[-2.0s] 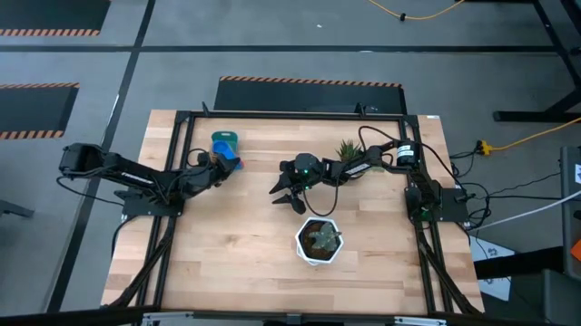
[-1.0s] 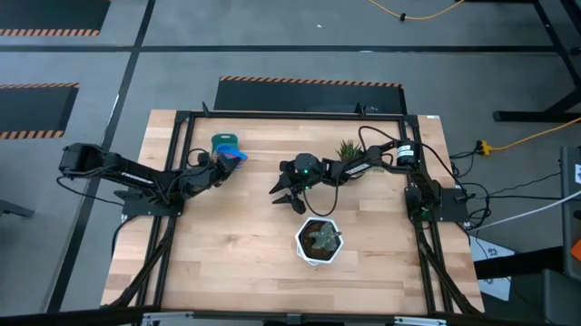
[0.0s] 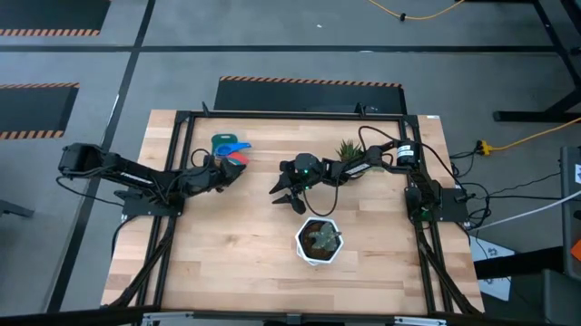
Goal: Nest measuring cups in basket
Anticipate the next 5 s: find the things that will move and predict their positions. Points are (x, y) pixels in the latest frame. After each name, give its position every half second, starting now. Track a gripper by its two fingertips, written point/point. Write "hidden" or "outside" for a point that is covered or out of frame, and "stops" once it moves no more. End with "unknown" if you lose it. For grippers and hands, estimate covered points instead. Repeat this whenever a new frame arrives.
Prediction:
robot's left gripper: (244, 171)/(246, 167) (247, 188)/(250, 183) (247, 164)/(245, 163) (260, 133)/(262, 136) (237, 113)/(244, 118) (222, 121)/(230, 126) (228, 132)/(235, 138) (236, 142)/(242, 147) (245, 155)/(250, 161) (247, 151)/(252, 157) (244, 137)/(249, 145)
robot's right gripper: (272, 202)/(270, 193) (272, 202)/(270, 193) (269, 195)/(266, 185) (269, 189)/(267, 180) (272, 195)/(268, 186) stops

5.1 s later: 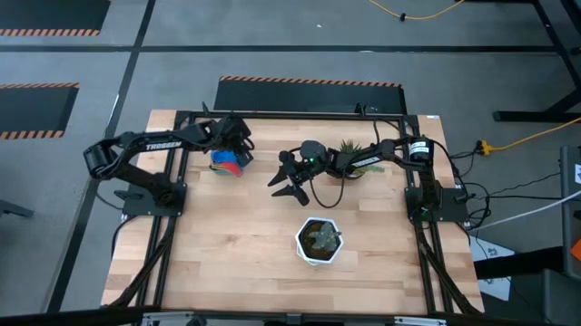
robot's left gripper: (244, 139)/(249, 147) (241, 153)/(245, 161) (243, 151)/(247, 159) (229, 172)/(233, 180) (221, 185)/(227, 192) (220, 178)/(227, 184) (225, 171)/(233, 177) (225, 175)/(232, 181) (236, 170)/(240, 177) (245, 147)/(246, 158) (223, 160)/(223, 172)
robot's right gripper: (272, 195)/(268, 186) (272, 195)/(268, 186) (272, 195)/(269, 186) (267, 181)/(267, 171) (251, 168)/(252, 158) (244, 162)/(246, 152) (239, 168)/(241, 158) (240, 164)/(242, 155) (246, 152)/(246, 141) (279, 145)/(278, 133) (308, 163)/(305, 150)

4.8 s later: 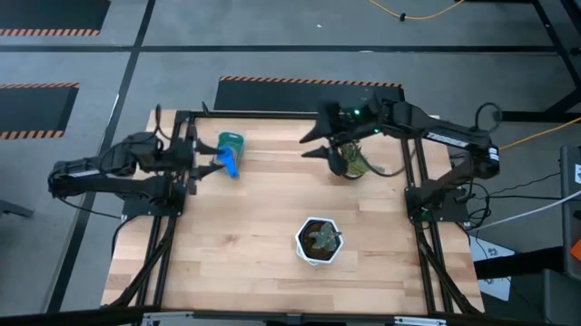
robot's left gripper: (226, 153)/(226, 165) (221, 166)/(221, 177) (227, 176)/(226, 187) (230, 177)/(229, 188) stops
robot's right gripper: (302, 156)/(300, 143) (316, 164)/(313, 150) (336, 156)/(334, 142) (363, 155)/(361, 141) (374, 167)/(372, 154) (380, 178)/(378, 165) (378, 182)/(377, 170) (367, 177)/(368, 166) (362, 181)/(362, 171) stops

